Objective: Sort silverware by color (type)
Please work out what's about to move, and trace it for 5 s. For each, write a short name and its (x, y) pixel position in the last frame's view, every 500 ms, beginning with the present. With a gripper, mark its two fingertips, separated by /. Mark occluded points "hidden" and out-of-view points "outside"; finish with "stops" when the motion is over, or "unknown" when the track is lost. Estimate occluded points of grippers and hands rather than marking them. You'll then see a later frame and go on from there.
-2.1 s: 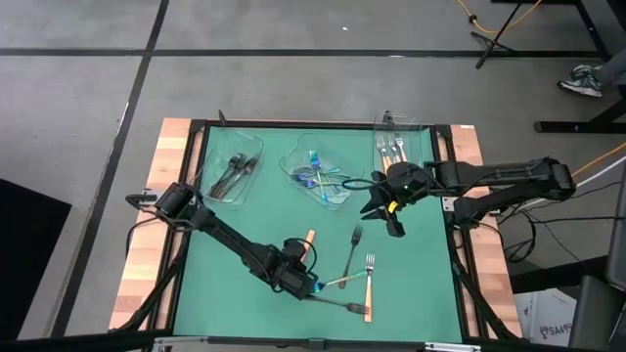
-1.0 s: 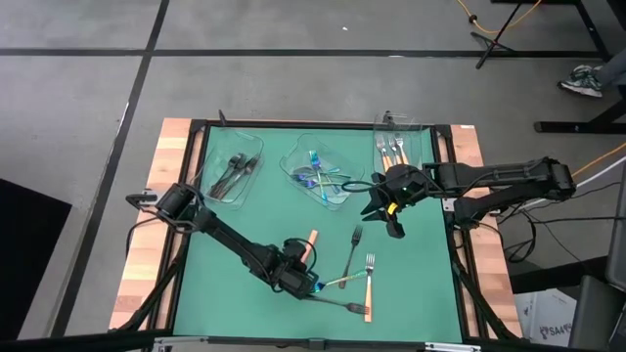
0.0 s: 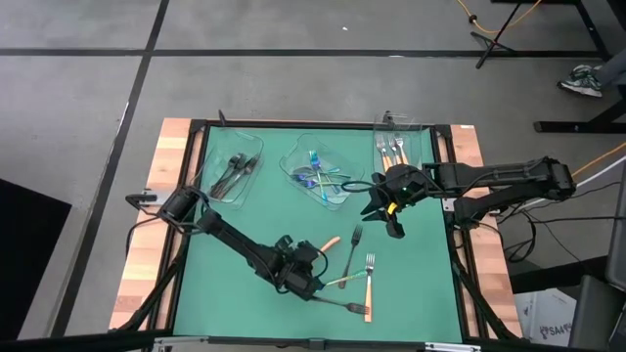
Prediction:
wooden-handled fork: (311, 257) (317, 251) (332, 250) (338, 247) (338, 247) (339, 246) (339, 245) (339, 245) (339, 244) (344, 236) (366, 207)
robot's left gripper: (311, 260)/(311, 260) (315, 251)/(315, 251) (331, 252)/(331, 252) (340, 246)/(340, 246) (344, 242)/(344, 242) (346, 242)/(346, 242) (346, 242)/(346, 242) (346, 242)/(346, 242) (346, 237)/(348, 241) (345, 234)/(347, 240) (329, 241)/(330, 248)
robot's right gripper: (363, 220)/(362, 215) (361, 222)/(358, 211) (354, 225)/(352, 213) (353, 237)/(350, 227) (355, 244)/(350, 232) (362, 242)/(358, 231) (363, 240)/(361, 233) (362, 237)/(362, 236) (362, 236)/(362, 236) (364, 230)/(363, 230) (374, 209)/(374, 208)

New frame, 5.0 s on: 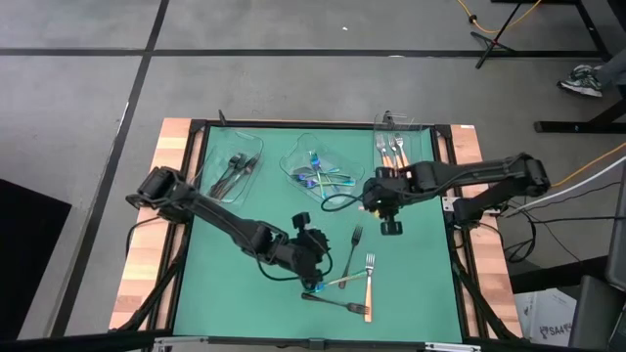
wooden-handled fork: (366, 207) (392, 169) (410, 138) (402, 143) (397, 155) (395, 160) stops
robot's left gripper: (329, 241)/(330, 248) (323, 247)/(324, 253) (323, 245)/(325, 251) (323, 245)/(325, 251) (323, 244)/(325, 251) (323, 244)/(325, 251) (323, 244)/(325, 251) (323, 244)/(325, 251) (323, 245)/(325, 251) (334, 249)/(336, 255) (341, 267)/(343, 273)
robot's right gripper: (374, 209)/(374, 208) (398, 171)/(398, 170) (423, 134)/(423, 134) (407, 140)/(408, 140) (403, 157)/(404, 157) (402, 162)/(403, 162) stops

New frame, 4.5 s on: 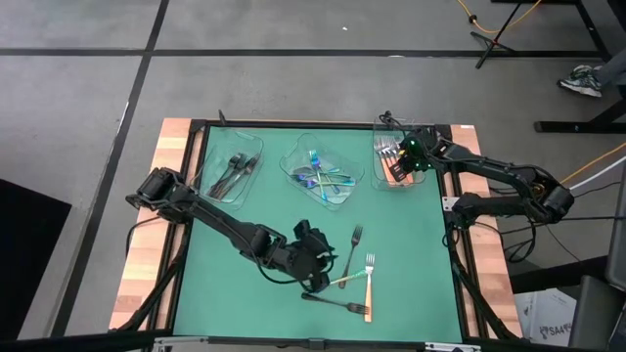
iridescent fork: (335, 282) (335, 282) (335, 282) (335, 282) (335, 280) (338, 276) (340, 271) (347, 262) (357, 250) (357, 245) (356, 244)
robot's left gripper: (334, 249)/(336, 255) (341, 267)/(343, 273) (335, 280)/(336, 286) (331, 282)/(331, 288) (329, 283)/(329, 285) (329, 282)/(329, 283) (332, 278)/(331, 279) (339, 262)/(339, 263) (351, 248)/(351, 249) (351, 244)/(351, 245) (351, 243)/(351, 243)
robot's right gripper: (399, 163)/(404, 159) (399, 163)/(404, 160) (399, 163)/(404, 160) (399, 163)/(404, 160) (399, 163)/(404, 159) (398, 154)/(403, 150) (380, 158)/(383, 154) (373, 211)/(372, 205) (370, 233)/(370, 226) (369, 248)/(369, 241) (368, 253)/(367, 246)

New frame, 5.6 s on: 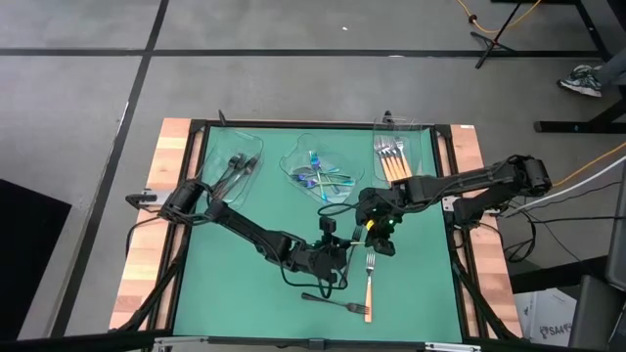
iridescent fork: (356, 243) (356, 242) (356, 238) (341, 194) (327, 169) (324, 172) (324, 177) stops
robot's left gripper: (351, 241)/(351, 242) (351, 238)/(351, 243) (348, 240)/(349, 246) (337, 255)/(338, 260) (331, 259)/(332, 265) (329, 259)/(330, 264) (329, 259)/(330, 265) (329, 259)/(330, 265) (329, 262)/(330, 268) (328, 263)/(329, 269) (326, 279)/(327, 285)
robot's right gripper: (366, 247)/(366, 246) (365, 244)/(365, 244) (363, 239)/(363, 238) (344, 201)/(344, 201) (331, 170)/(331, 170) (331, 178)/(331, 178) (332, 182)/(332, 182) (332, 183)/(332, 182) (332, 183)/(334, 180) (330, 174)/(332, 171) (334, 176)/(335, 172)

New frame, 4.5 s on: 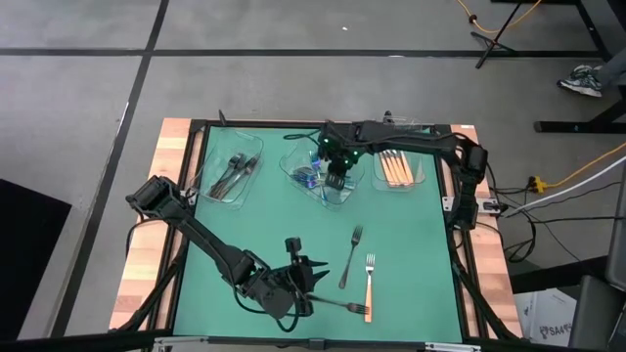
black fork: (335, 303) (335, 303) (335, 303) (335, 303) (337, 303) (337, 303) (337, 303) (337, 302) (336, 298) (335, 288) (313, 248)
robot's left gripper: (328, 263)/(329, 269) (326, 279)/(327, 285) (332, 291)/(333, 296) (341, 301)/(341, 307) (336, 305)/(335, 311) (341, 306)/(340, 312) (340, 302)/(339, 307) (338, 301)/(337, 304) (337, 300)/(337, 300) (336, 291)/(336, 291) (314, 251)/(314, 251)
robot's right gripper: (330, 174)/(332, 171) (334, 176)/(335, 172) (362, 180)/(363, 176) (388, 191)/(388, 186) (388, 191)/(389, 186) (388, 191)/(388, 186) (388, 191)/(388, 186) (388, 191)/(389, 186) (393, 195)/(394, 191) (393, 202)/(394, 198) (391, 203)/(392, 199)

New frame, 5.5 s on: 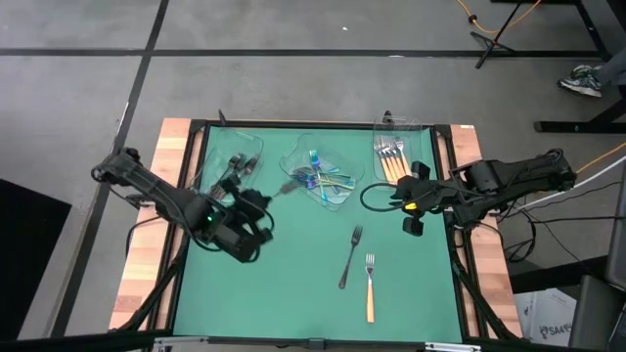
black fork: (271, 198) (254, 176) (238, 168) (224, 171) (228, 173) (232, 176) stops
robot's left gripper: (272, 200)/(272, 200) (253, 176)/(253, 176) (237, 165)/(237, 165) (223, 168)/(223, 168) (231, 169)/(231, 169) (228, 171)/(228, 171) (224, 171)/(225, 171) stops
robot's right gripper: (390, 203)/(391, 199) (390, 203)/(391, 199) (390, 203)/(391, 199) (389, 203)/(390, 199) (385, 203)/(386, 199) (385, 203)/(386, 199) (385, 203)/(386, 199) (385, 205)/(386, 200) (380, 216)/(381, 212) (376, 245)/(378, 243) (371, 267)/(374, 266)

